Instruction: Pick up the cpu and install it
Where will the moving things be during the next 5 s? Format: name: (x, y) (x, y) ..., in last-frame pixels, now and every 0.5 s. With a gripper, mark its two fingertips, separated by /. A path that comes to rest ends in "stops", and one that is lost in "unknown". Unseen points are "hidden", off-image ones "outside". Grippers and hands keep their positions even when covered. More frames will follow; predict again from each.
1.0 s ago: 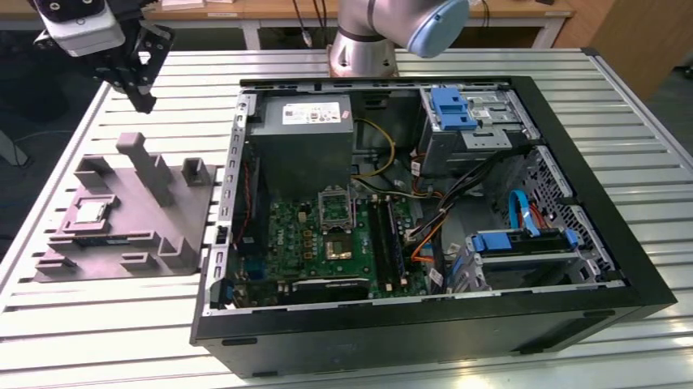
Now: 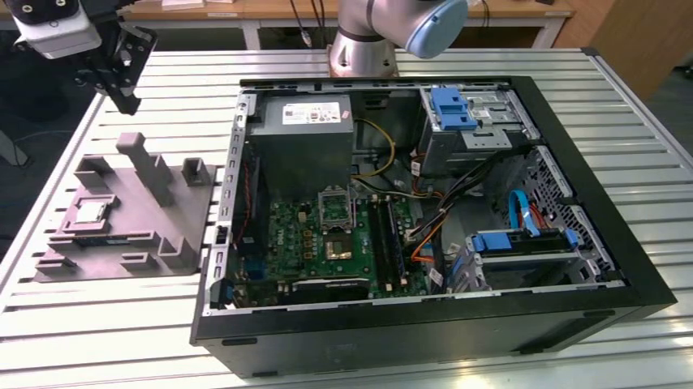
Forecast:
gripper: (135, 116)/(134, 116) (133, 116)/(133, 116) (132, 116)/(131, 116) (130, 117)/(129, 117) (118, 118)/(117, 118) (116, 118)/(116, 118) (114, 118)/(114, 118) (113, 119)/(112, 119) stops

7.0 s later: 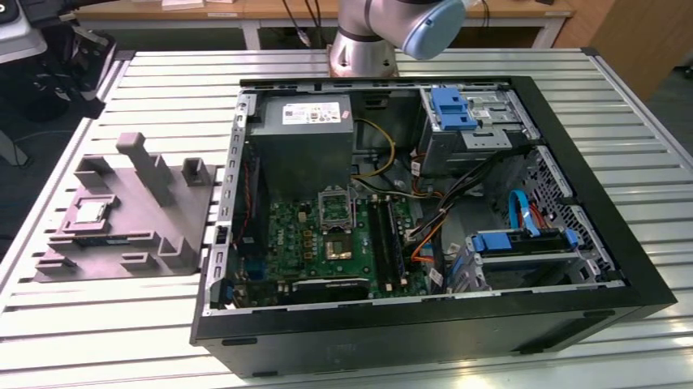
gripper: (100, 120)/(99, 120) (98, 120)/(98, 120) (97, 120)/(96, 120) (87, 122)/(87, 122) (87, 122)/(86, 122) (87, 122)/(86, 122) (86, 122)/(85, 122) (79, 122)/(78, 122) (68, 122)/(67, 122) (63, 122)/(63, 122) (62, 122)/(61, 122)

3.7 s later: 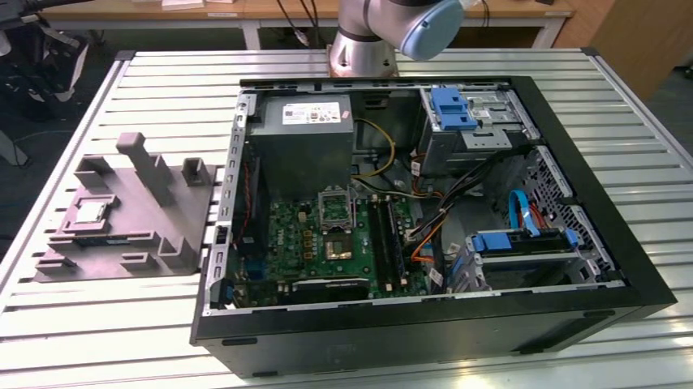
gripper: (76, 122)/(75, 122) (64, 122)/(63, 122) (63, 122)/(62, 122) (60, 122)/(59, 122) (53, 123)/(52, 123) (44, 123)/(44, 123) (35, 124)/(35, 124) (33, 124)/(32, 124) (26, 124)/(25, 124) stops

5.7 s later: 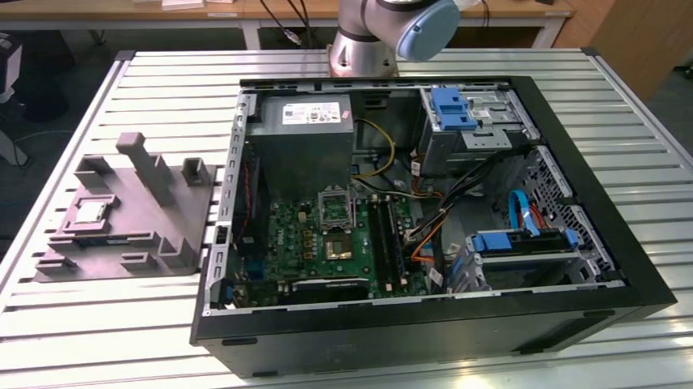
gripper: (21, 124)/(21, 124) (21, 124)/(21, 124) (21, 124)/(20, 124) (21, 124)/(20, 124) (23, 124)/(17, 125) (25, 124)/(16, 125) (34, 124)/(5, 124) (40, 122)/outside (42, 121)/outside stops

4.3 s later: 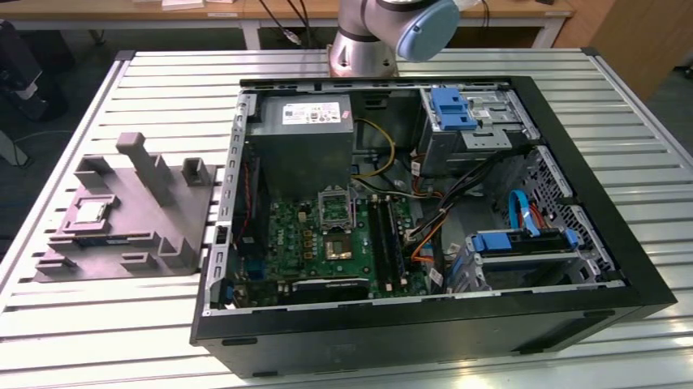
gripper: (42, 121)/outside (42, 121)/outside (42, 121)/outside (43, 121)/outside (45, 123)/outside (48, 126)/outside (51, 130)/outside stops

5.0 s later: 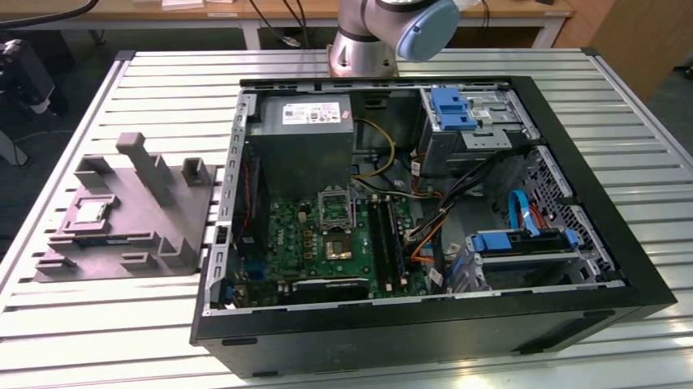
gripper: (54, 133)/(2, 136) (55, 134)/(3, 137) (55, 135)/(4, 138) (55, 135)/(4, 138) (55, 135)/(4, 138) (55, 135)/(4, 138) (56, 136)/(5, 139) (57, 137)/(6, 140) (59, 140)/(9, 143) (62, 145)/(12, 148) (66, 150)/(16, 153)

